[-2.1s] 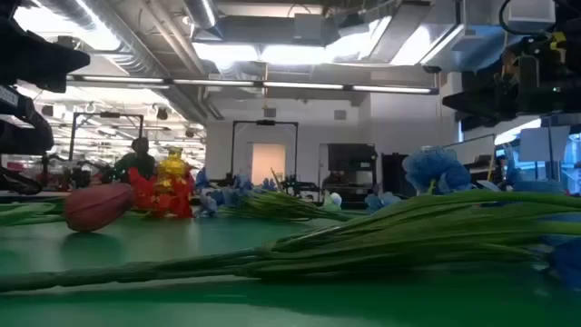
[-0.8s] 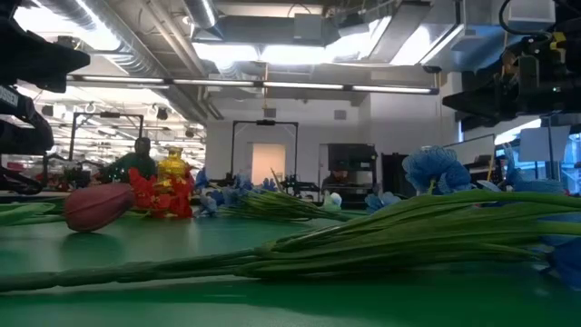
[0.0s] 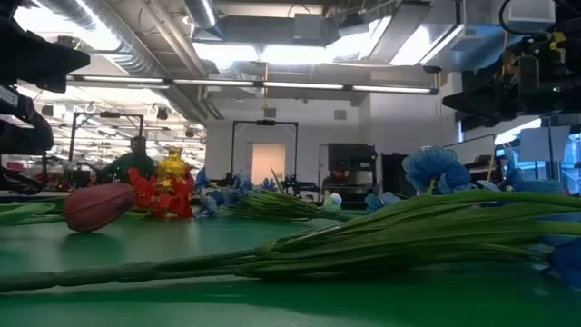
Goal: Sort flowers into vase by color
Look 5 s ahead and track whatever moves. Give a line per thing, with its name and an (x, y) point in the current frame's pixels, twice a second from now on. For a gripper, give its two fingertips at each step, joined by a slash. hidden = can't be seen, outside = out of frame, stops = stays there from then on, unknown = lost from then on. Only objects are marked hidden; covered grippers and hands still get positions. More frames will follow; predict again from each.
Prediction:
robot's left gripper: (86, 58)/(86, 58) (86, 58)/(86, 58) (86, 58)/(86, 58) (86, 58)/(86, 58) (86, 58)/(86, 58) (86, 58)/(86, 58) (83, 55)/(83, 55) (48, 20)/(48, 20) (82, 20)/(82, 20) (133, 68)/(133, 68) (171, 38)/(171, 38)

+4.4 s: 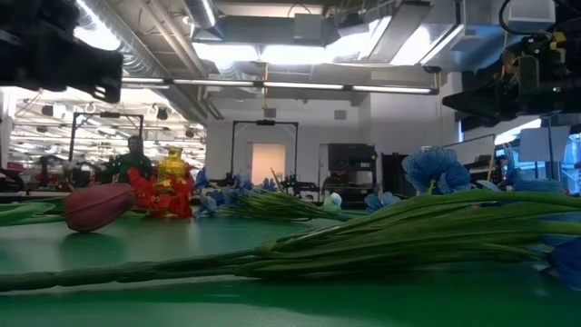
red flower bunch: (136, 196) (136, 196) (136, 196) (136, 196) (136, 196) (136, 196) (136, 196) (136, 196) (130, 197) (136, 196) (160, 149)
robot's left gripper: (123, 62)/(122, 62) (166, 56)/(166, 56) (200, 47)/(200, 47) (203, 77)/(203, 77) (206, 76)/(206, 76) (170, 123)/(171, 121) (129, 146)/(126, 131) (103, 170)/(95, 168) (69, 219)/(59, 225) (78, 219)/(75, 221) (127, 151)/(127, 151)

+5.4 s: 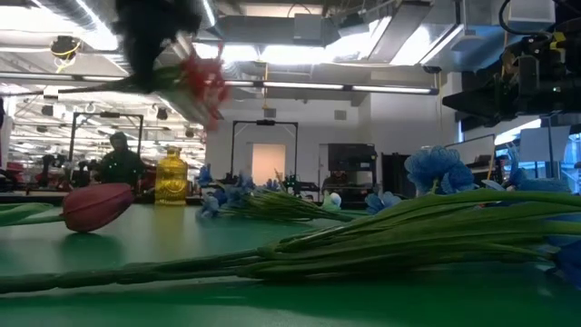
red flower bunch: (168, 86) hidden (221, 32) (186, 39) (173, 47) (178, 55) (180, 78) (180, 106) stops
robot's left gripper: (152, 90)/(152, 91) outside (221, 47)/(222, 47) (186, 62)/(187, 62) (176, 69)/(177, 69) (186, 75)/(187, 75) (184, 91)/(185, 91) (179, 120)/(182, 119) (174, 125)/(186, 124) (130, 120)/(144, 120) (143, 88)/(142, 65)

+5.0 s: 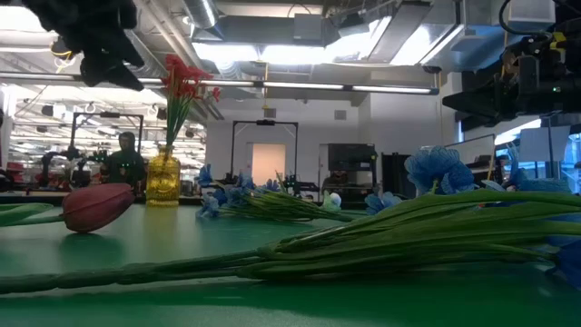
robot's left gripper: (143, 88)/(142, 65) (180, 37)/(163, 9) (187, 51)/(168, 31) (194, 82)/(186, 67) (194, 92)/(189, 76) (195, 87)/(190, 71) (195, 90)/(191, 75) (193, 93)/(195, 80) stops
robot's right gripper: (444, 106)/(444, 106) (444, 106)/(444, 106) (443, 103)/(443, 103) (445, 83)/(445, 83) (458, 26)/(457, 29) (405, 75)/(405, 80) (407, 131)/(408, 133) (470, 165)/(470, 167) (471, 191)/(471, 191) (458, 198)/(460, 198) (461, 230)/(462, 226)

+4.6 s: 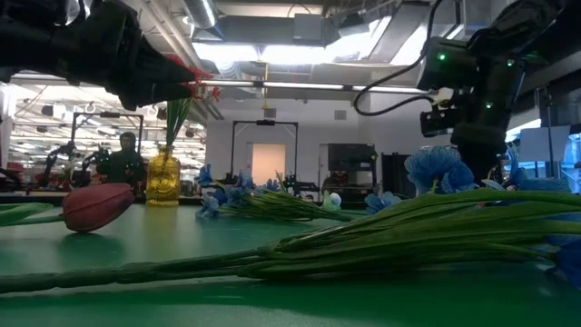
white tulip: hidden hidden (434, 199) (422, 119) (417, 51) (419, 61) (411, 101) (413, 118) stops
robot's left gripper: (193, 92)/(196, 78) (193, 92)/(196, 78) (193, 92)/(196, 78) (200, 69)/(202, 51) (206, 46)/(208, 26) (206, 45)/(208, 26) (206, 47)/(208, 27) (206, 52)/(208, 32) (213, 47)/(215, 26) (242, 68)/(246, 50) (245, 82)/(247, 62)
robot's right gripper: (457, 202)/(459, 201) (461, 228)/(462, 225) (445, 213)/(445, 213) (407, 108)/(407, 108) (413, 40)/(414, 40) (415, 48)/(415, 48) (401, 96)/(403, 96) (411, 102)/(424, 102) (433, 61)/(442, 70) (417, 62)/(414, 74) (385, 88)/(381, 99)

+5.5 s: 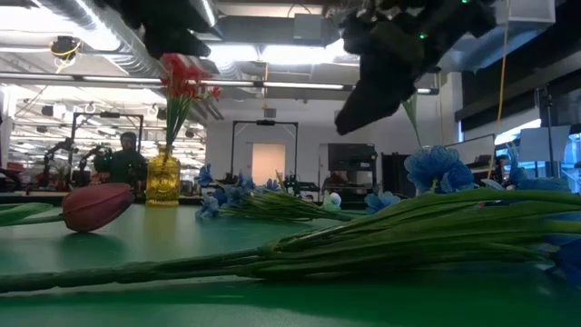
blue flower bunch: (272, 203) (272, 203) (272, 203) (272, 203) (262, 187) (285, 106) (330, 22) (380, 21) (397, 51) (418, 61) (428, 65)
robot's left gripper: (211, 53)/(207, 31) (194, 47)/(188, 25) (195, 46)/(189, 24) (195, 45)/(190, 22) (194, 46)/(189, 25) (189, 42)/(182, 17) (186, 34)/(177, 7) (189, 31)/(181, 6) (189, 32)/(181, 6) (191, 29)/(183, 2) (193, 26)/outside
robot's right gripper: (339, 127)/(341, 134) (311, 134)/(319, 142) (298, 194)/(308, 198) (300, 218)/(308, 221) (304, 205)/(305, 205) (326, 108)/(326, 108) (352, 25)/(352, 26) (385, 35)/(386, 36) (404, 68)/(404, 68) (422, 80)/(423, 81) (426, 80)/(427, 80)

